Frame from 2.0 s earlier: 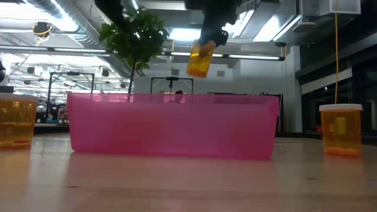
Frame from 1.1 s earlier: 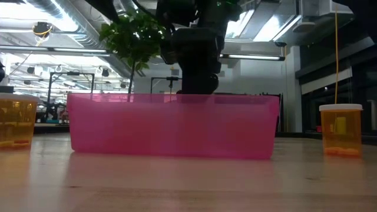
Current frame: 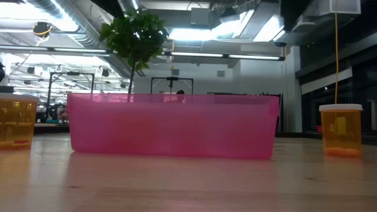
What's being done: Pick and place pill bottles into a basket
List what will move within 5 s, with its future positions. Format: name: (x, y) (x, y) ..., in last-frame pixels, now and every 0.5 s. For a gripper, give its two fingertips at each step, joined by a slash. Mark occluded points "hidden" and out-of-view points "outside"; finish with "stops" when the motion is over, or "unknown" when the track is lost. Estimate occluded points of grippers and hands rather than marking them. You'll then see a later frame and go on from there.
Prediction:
amber pill bottle with white cap: (341, 130) (341, 130) (341, 130) (338, 126) (332, 118) (293, 80) (246, 64) (234, 105) (231, 125) stops
robot's left gripper: (124, 19)/(118, 17) (126, 22)/(119, 18) (125, 23)/(117, 19) (125, 23)/(117, 20) (125, 24)/(117, 22) (125, 24)/(117, 21) (125, 24)/(117, 21) (125, 24)/(117, 21) (125, 24)/(117, 21) (124, 26)/(115, 22) (102, 45)/(87, 41)
robot's right gripper: (287, 18)/(288, 32) (336, 79)/(344, 90) (334, 124)/(344, 127) (334, 124)/(340, 128) (336, 122)/(340, 126) (291, 64)/(297, 79) (235, 37)/(241, 54) (225, 100)/(231, 107) (222, 96)/(232, 110) (208, 54)/(217, 65) (233, 12)/(241, 16)

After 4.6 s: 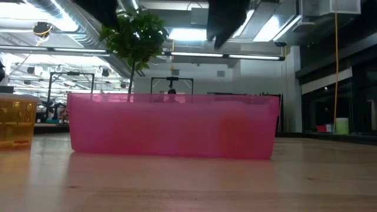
amber pill bottle with white cap: (15, 121) (15, 121) (15, 121) (15, 121) (15, 121) (15, 121) (15, 121) (15, 121) (19, 121) (65, 85) (110, 59)
robot's left gripper: (120, 31)/(110, 27) (98, 46)/(83, 41) (86, 59)/(75, 58) (86, 65)/(76, 65) (82, 75)/(66, 75) (55, 68)/outside (52, 86)/outside (44, 111)/outside (37, 111)/(9, 111) (57, 93)/(39, 93) (122, 49)/(113, 43)
robot's right gripper: (208, 44)/(216, 52) (245, 10)/(252, 13) (275, 13)/(275, 28) (286, 33)/(281, 55) (287, 61)/(281, 75) (287, 63)/(280, 72) (286, 64)/(280, 71) (283, 51)/(277, 57) stops

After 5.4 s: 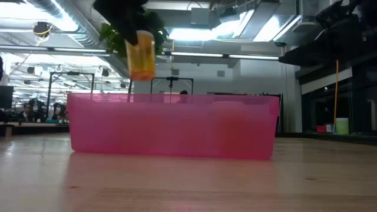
amber pill bottle with white cap: (141, 56) (161, 90) (159, 118) (152, 125) stops
robot's left gripper: (149, 54)/(134, 45) (173, 86)/(159, 79) (169, 115)/(155, 111) (162, 110)/(144, 107) (177, 53)/(167, 54) outside outside outside outside (97, 27)/(74, 6) (102, 52)/(87, 37)
robot's right gripper: (284, 55)/(278, 60) (285, 57)/(278, 61) (285, 57)/(278, 61) (285, 58)/(278, 61) (284, 60)/(278, 63) (282, 47)/(277, 55) (282, 48)/(277, 54) (282, 46)/(277, 55) (282, 44)/(277, 53) stops

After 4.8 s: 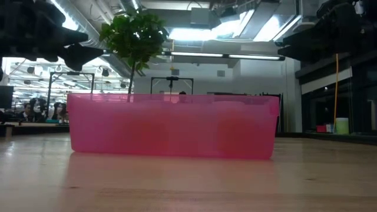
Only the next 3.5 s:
robot's right gripper: (282, 42)/(277, 52) (282, 45)/(277, 56) (306, 27)/(289, 44) (319, 41)/(295, 57) (310, 69)/(291, 82) (325, 12)/(296, 30) (322, 33)/(297, 48) (315, 43)/(294, 57)

